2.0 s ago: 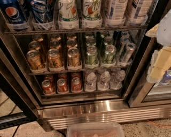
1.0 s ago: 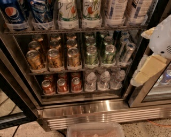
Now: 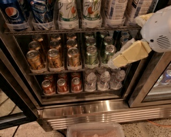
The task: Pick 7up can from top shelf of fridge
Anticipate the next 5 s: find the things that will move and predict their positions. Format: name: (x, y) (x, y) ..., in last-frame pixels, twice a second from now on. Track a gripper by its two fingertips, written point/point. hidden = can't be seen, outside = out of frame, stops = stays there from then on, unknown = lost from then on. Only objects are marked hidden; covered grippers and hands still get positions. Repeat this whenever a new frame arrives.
robot gripper with yellow fingers: (110, 65)/(136, 19) (99, 64)/(130, 17) (88, 62)/(125, 15) (75, 53)/(121, 13) (71, 41)/(128, 9) (72, 39)/(129, 10) (76, 32)/(124, 8) (85, 27)/(117, 10) (90, 25)/(117, 11) (87, 27)/(118, 11) (82, 30)/(124, 9)

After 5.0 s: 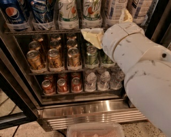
robot gripper with yellow fingers: (82, 30)/(124, 9) (81, 27)/(120, 10) (83, 22)/(108, 14) (80, 22)/(110, 13) (78, 20)/(110, 11) (79, 15)/(111, 6) (80, 11)/(111, 1) (80, 10)/(108, 1) (78, 12)/(103, 4) (79, 8)/(104, 0) (80, 8)/(104, 1)

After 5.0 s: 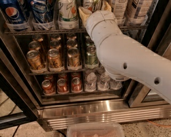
white 7up can: (92, 11) (92, 11) (92, 10) (92, 8) (93, 5) (98, 5) (104, 6) (105, 29) (106, 51) (96, 48) (82, 43)
robot gripper with yellow fingers: (80, 8)/(104, 1) (80, 9)/(102, 3) (80, 9)/(101, 3) (80, 7)/(101, 2) (80, 4)/(103, 0) (85, 4)/(109, 0) (90, 5)/(115, 0) (91, 28)/(115, 23) (93, 52)/(114, 45) (84, 51)/(103, 41) (70, 48)/(88, 34)

